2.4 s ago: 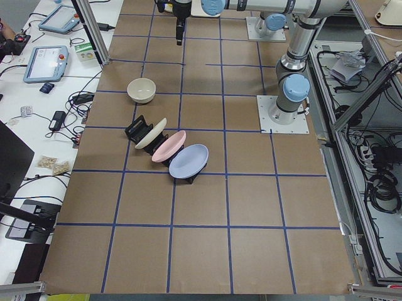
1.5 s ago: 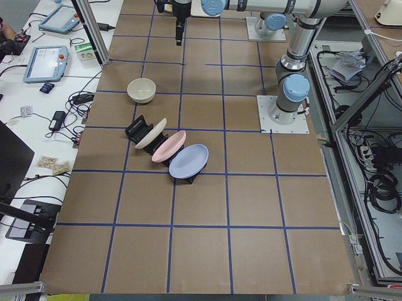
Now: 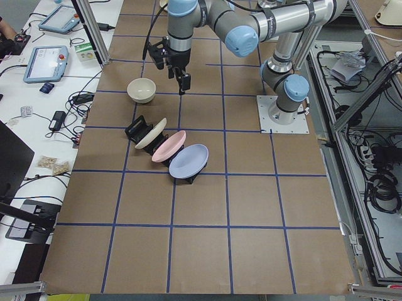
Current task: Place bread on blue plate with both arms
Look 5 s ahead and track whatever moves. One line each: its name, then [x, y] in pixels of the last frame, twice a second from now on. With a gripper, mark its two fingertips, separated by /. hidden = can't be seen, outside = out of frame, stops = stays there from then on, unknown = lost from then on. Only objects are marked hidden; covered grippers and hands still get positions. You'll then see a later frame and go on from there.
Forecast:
blue plate: [188, 161] [188, 161] [188, 161] [189, 161] [192, 163] [193, 161] [199, 152] [210, 131] [189, 87] [178, 64] [175, 56]
robot's left gripper: [185, 104]/[174, 89] [209, 151]/[193, 138] [209, 165]/[195, 155] [213, 173]/[205, 167] [209, 171]/[207, 170] [207, 169]/[207, 169] [213, 163]/[213, 163] [226, 137]/[226, 137] [203, 93]/[203, 93] [181, 72]/[181, 72] [182, 66]/[182, 66]
robot's right gripper: outside outside outside outside outside outside outside outside outside outside [197, 1]/[198, 0]

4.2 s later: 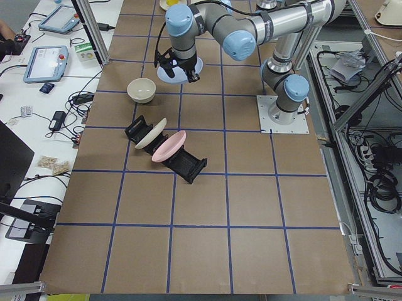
blue plate: [180, 69] [177, 61] [174, 54] [179, 59] [182, 63] stops
yellow ridged bread: hidden hidden [196, 2] [193, 17] [189, 32] [185, 46] [184, 54] [184, 58] [184, 61] stops
robot's left gripper: [191, 82]/[191, 82] [179, 68]/[179, 68] [184, 66]/[184, 66] [188, 70]/[187, 68] [185, 72]/[180, 60] [179, 60]/[176, 47] [184, 46]/[182, 34] [195, 42]/[193, 30] [187, 43]/[186, 30] stops
robot's right gripper: outside outside [195, 8]/[196, 7] [192, 24]/[192, 23] [189, 34]/[189, 33] [185, 49]/[185, 48] [185, 58]/[185, 57] [186, 63]/[186, 62] [184, 64]/[184, 59] [180, 60]/[182, 51] [177, 32]/[180, 24]

